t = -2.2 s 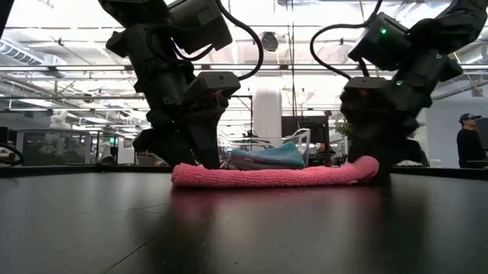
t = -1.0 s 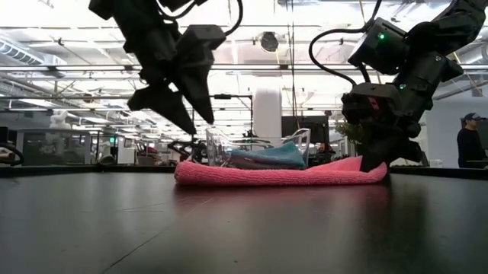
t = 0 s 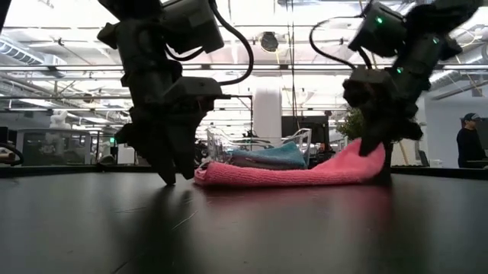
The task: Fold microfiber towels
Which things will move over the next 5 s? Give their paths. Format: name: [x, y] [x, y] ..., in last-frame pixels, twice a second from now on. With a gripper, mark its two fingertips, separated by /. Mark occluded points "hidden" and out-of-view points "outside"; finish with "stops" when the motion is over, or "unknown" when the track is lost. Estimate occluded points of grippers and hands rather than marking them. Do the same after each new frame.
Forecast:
pink microfiber towel: [296, 172] [284, 164] [251, 143] [249, 150] [249, 155] [250, 160] [250, 162] stops
left gripper: [172, 185]/[190, 180] [181, 183]/[201, 177] [179, 183]/[197, 179] [167, 183]/[182, 181] [169, 163]/[182, 159] [170, 142]/[182, 137] [172, 134]/[183, 128] [174, 133]/[186, 128] [181, 134]/[193, 129] [195, 137]/[204, 131] [217, 133]/[223, 128]
right gripper: [360, 155]/[367, 155] [301, 121]/[309, 120] [226, 89]/[234, 91] [229, 101]/[236, 103] [250, 116]/[256, 118] [271, 131]/[276, 134] [270, 136]/[276, 139] [254, 134]/[262, 137] [250, 123]/[258, 126] [264, 100]/[270, 103] [285, 91]/[290, 94]

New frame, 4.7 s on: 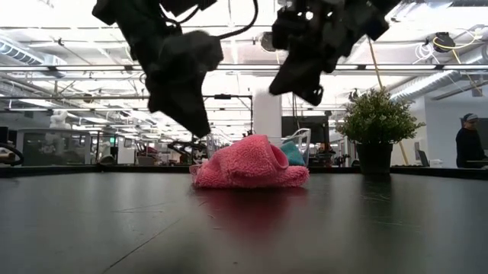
pink microfiber towel: [250, 165] [250, 165] [250, 165] [250, 164] [250, 159] [250, 159] [256, 161] [260, 162] stops
left gripper: [201, 138]/[209, 132] [222, 136]/[228, 130] [222, 152]/[234, 142] [236, 148]/[248, 139] [245, 133]/[252, 127] [242, 133]/[250, 127] [265, 122]/[270, 117] [281, 114]/[285, 111] [241, 132]/[244, 128] [205, 148]/[209, 143] [214, 146]/[219, 141]
right gripper: [269, 91]/[275, 94] [290, 91]/[296, 94] [293, 94]/[299, 96] [296, 97]/[301, 100] [296, 97]/[301, 100] [296, 97]/[301, 100] [298, 92]/[304, 95] [304, 84]/[311, 88] [302, 104]/[316, 112] [280, 131]/[304, 145] [258, 133]/[284, 147]

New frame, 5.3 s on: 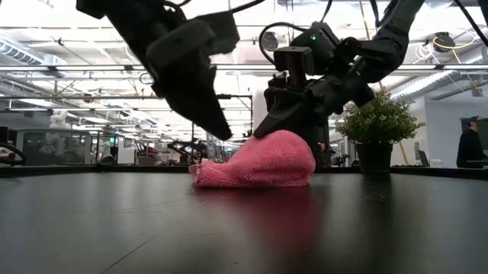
pink microfiber towel: [261, 163] [267, 158] [302, 164] [307, 176] [310, 176] [313, 176] stops
left gripper: [225, 141]/[232, 136] [213, 183]/[220, 180] [215, 182]/[222, 179] [215, 182]/[222, 179] [220, 179]/[227, 176] [225, 176]/[232, 174] [228, 174]/[235, 172] [232, 172]/[238, 170] [219, 174]/[227, 172] [206, 177]/[216, 174] [206, 177]/[216, 174]
right gripper: [254, 135]/[271, 142] [277, 125]/[287, 128] [358, 125]/[364, 126] [382, 132]/[388, 129] [344, 148]/[351, 147] [314, 162]/[322, 163] [316, 165]/[325, 166] [318, 167]/[328, 169] [340, 166]/[351, 168] [361, 165]/[374, 167] [390, 161]/[397, 164]

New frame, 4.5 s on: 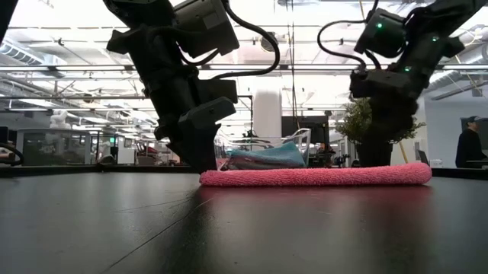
left gripper: [206, 177]/[216, 174] [206, 177]/[216, 174] [205, 177]/[215, 174] [203, 176]/[213, 174] [203, 171]/[213, 169] [209, 153]/[220, 150] [215, 159]/[226, 157] [217, 162]/[230, 160] [218, 162]/[232, 160] [215, 169]/[232, 168] [214, 171]/[231, 170]
right gripper: [361, 165]/[374, 167] [390, 161]/[397, 164] [385, 167]/[400, 170] [369, 160]/[378, 162] [352, 146]/[360, 148] stops

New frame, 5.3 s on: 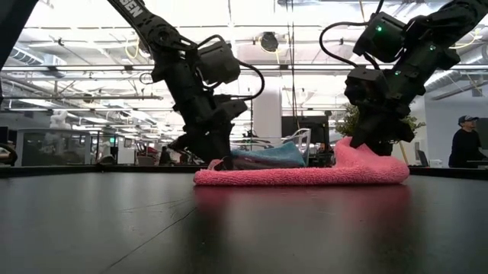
pink microfiber towel: [310, 172] [310, 172] [310, 172] [310, 172] [310, 172] [310, 172] [309, 172] [305, 170] [299, 168] [294, 170] [292, 174]
left gripper: [215, 169]/[230, 169] [210, 166]/[223, 164] [214, 167]/[227, 166] [216, 169]/[229, 169] [216, 169]/[229, 169] [214, 168]/[227, 168] [211, 166]/[220, 164] [211, 152]/[216, 150] [203, 153]/[208, 152] [196, 157]/[204, 155] [196, 160]/[206, 157]
right gripper: [350, 146]/[358, 148] [350, 146]/[358, 148] [350, 146]/[358, 148] [350, 146]/[358, 148] [350, 146]/[358, 148] [350, 146]/[358, 148] [349, 146]/[357, 148] [349, 146]/[357, 148] [347, 147]/[356, 149] [346, 149]/[358, 154] [347, 152]/[364, 161]

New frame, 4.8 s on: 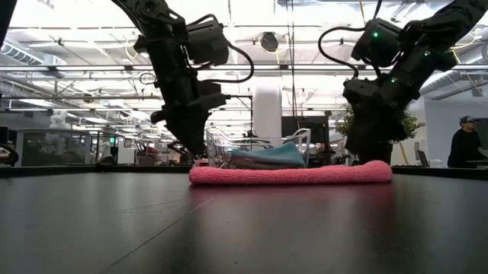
pink microfiber towel: [291, 174] [293, 175] [294, 175] [295, 175] [295, 175] [295, 175] [291, 175] [289, 175] [294, 175] [304, 173] [310, 167]
left gripper: [195, 158]/[205, 155] [196, 163]/[207, 161] [197, 168]/[209, 167] [198, 174]/[211, 173] [198, 174]/[211, 173] [198, 174]/[211, 173] [198, 174]/[212, 173] [198, 174]/[212, 173] [197, 175]/[210, 174] stops
right gripper: [345, 150]/[363, 160] [348, 156]/[364, 163] [352, 162]/[366, 166] [355, 167]/[368, 170] [400, 158]/[407, 159] [377, 168]/[396, 172] [358, 169]/[377, 172] [349, 169]/[366, 172] [357, 169]/[370, 171] [363, 159]/[374, 160] [358, 136]/[367, 135]

